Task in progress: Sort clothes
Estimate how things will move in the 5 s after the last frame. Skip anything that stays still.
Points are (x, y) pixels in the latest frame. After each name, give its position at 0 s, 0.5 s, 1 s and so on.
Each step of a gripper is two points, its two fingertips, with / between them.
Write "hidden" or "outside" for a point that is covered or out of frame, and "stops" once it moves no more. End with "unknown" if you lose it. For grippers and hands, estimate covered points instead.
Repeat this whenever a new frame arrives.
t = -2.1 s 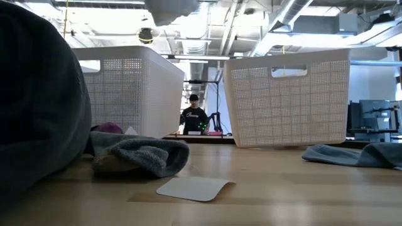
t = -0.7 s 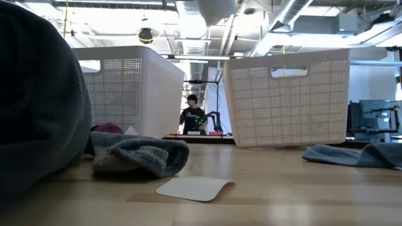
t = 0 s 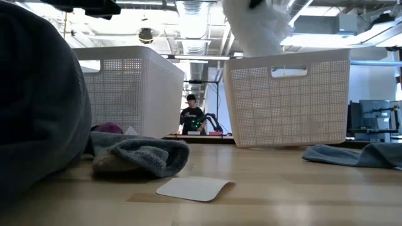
white cloth: (258, 26) (269, 53) (274, 83) (276, 100) hidden hidden hidden hidden hidden hidden hidden
white mesh basket: (288, 99) (288, 99) (288, 100) (291, 100) (295, 102) (295, 99) (295, 99) (296, 97) stops
robot's left gripper: (122, 21)/(109, 17) (118, 21)/(102, 16) (109, 18)/(90, 11) (105, 21)/(85, 13) (105, 21)/(84, 14) (105, 21)/(85, 14) (100, 32)/(80, 26) (92, 50)/(71, 45) (65, 90)/(28, 89) (74, 97)/(10, 94) (62, 151)/outside
robot's right gripper: (251, 9)/(251, 9) (258, 44)/(259, 43) (256, 70)/(256, 70) (262, 90)/(262, 90) (262, 103)/(262, 104) (259, 101)/(259, 103) (256, 92)/(257, 94) (256, 88)/(256, 91) (256, 83)/(256, 86) (255, 53)/(258, 58) (243, 8)/(244, 18)

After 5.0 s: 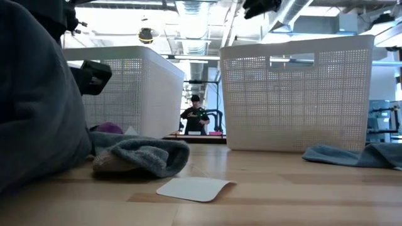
dark grey garment: (37, 103) (38, 104) (39, 102) (42, 102) (62, 92) (100, 79) (128, 21) (158, 14) (170, 6) hidden hidden
fuzzy grey sock: (140, 155) (142, 156) (144, 156) (151, 157) (160, 158) (162, 158) stops
white paper tag: (195, 188) (195, 189) (197, 190) (202, 191) (205, 193) (204, 193) (199, 194) stops
robot's left gripper: (62, 151)/outside (55, 153)/(6, 158) (45, 152)/(32, 153) (56, 142)/(43, 143) (86, 90)/(76, 92) (112, 29)/(104, 30) outside outside outside outside outside
robot's right gripper: (243, 8)/(244, 18) outside outside outside outside outside outside outside outside outside outside

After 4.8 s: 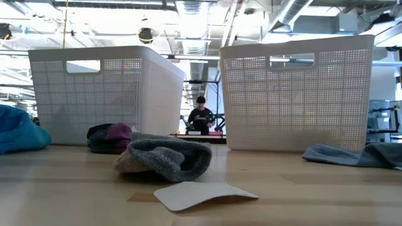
dark grey garment: hidden hidden hidden hidden hidden hidden hidden (192, 3) (172, 12) (148, 23) (130, 36)
robot's left gripper: outside outside outside outside outside outside outside outside (88, 35)/(59, 28) (82, 51)/(50, 43) (72, 40)/(34, 27)
robot's right gripper: outside outside outside outside outside outside outside outside outside outside (132, 3)/(137, 6)

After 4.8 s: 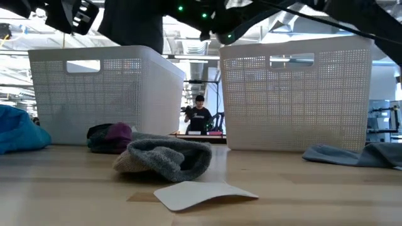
dark grey garment: (132, 30) (128, 44) (131, 58) (131, 63) (129, 65) (130, 65) (130, 85) (129, 100) stops
white mesh basket: (107, 95) (109, 95) (126, 95) (134, 93) stops
robot's left gripper: (72, 40)/(34, 27) (72, 40)/(34, 27) (71, 42)/(33, 30) (71, 42)/(33, 30) (71, 45)/(34, 34) (71, 45)/(33, 34) (75, 45)/(38, 34) (71, 52)/(34, 42) (42, 70)/(7, 62) (9, 89)/outside (18, 123)/outside
robot's right gripper: outside (130, 33)/(135, 34) (143, 46)/(147, 47) (145, 57)/(152, 59) (141, 55)/(148, 57) (144, 55)/(150, 58) (142, 57)/(151, 61) (141, 48)/(151, 53) (148, 1)/(155, 12) outside outside

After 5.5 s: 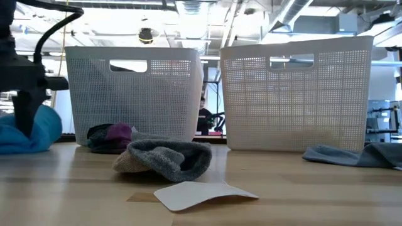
bright blue garment with label: (29, 131) (40, 127) (59, 104) (77, 81) (85, 70) (106, 64) (129, 55) (157, 30) (186, 13) (194, 20) (187, 39)
white paper tag: (199, 194) (199, 194) (199, 194) (199, 194) (197, 194) (189, 195) (185, 195) stops
robot's left gripper: (25, 153)/outside (23, 150)/(20, 151) (66, 76)/(64, 76) (97, 2)/(96, 3) outside outside outside outside (104, 42)/(84, 50) (148, 95)/(140, 104) (149, 108)/(144, 111)
robot's right gripper: outside outside outside outside outside outside/(120, 23) (116, 12)/(118, 14) outside outside outside outside

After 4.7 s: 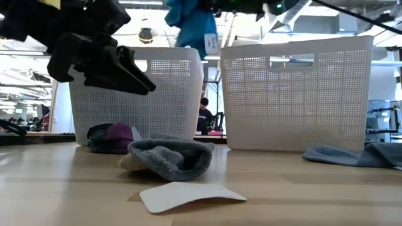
bright blue garment with label: (193, 26) (183, 48) (173, 69) hidden hidden hidden hidden hidden hidden hidden hidden
robot's left gripper: (156, 96)/(150, 101) (145, 111)/(141, 114) (145, 111)/(140, 113) (145, 111)/(140, 113) (146, 109)/(141, 111) (146, 109)/(141, 111) (141, 115)/(135, 119) (130, 132)/(112, 144) (126, 135)/(111, 146) (117, 143)/(112, 148) (128, 130)/(128, 130)
robot's right gripper: outside (169, 4)/(169, 4) (168, 50)/(168, 50) (170, 76)/(171, 78) (169, 75)/(173, 80) (181, 77)/(186, 77) (182, 67)/(188, 69) (188, 38)/(192, 42) (191, 28)/(194, 33) (189, 24)/(191, 30) (191, 23)/(192, 29)

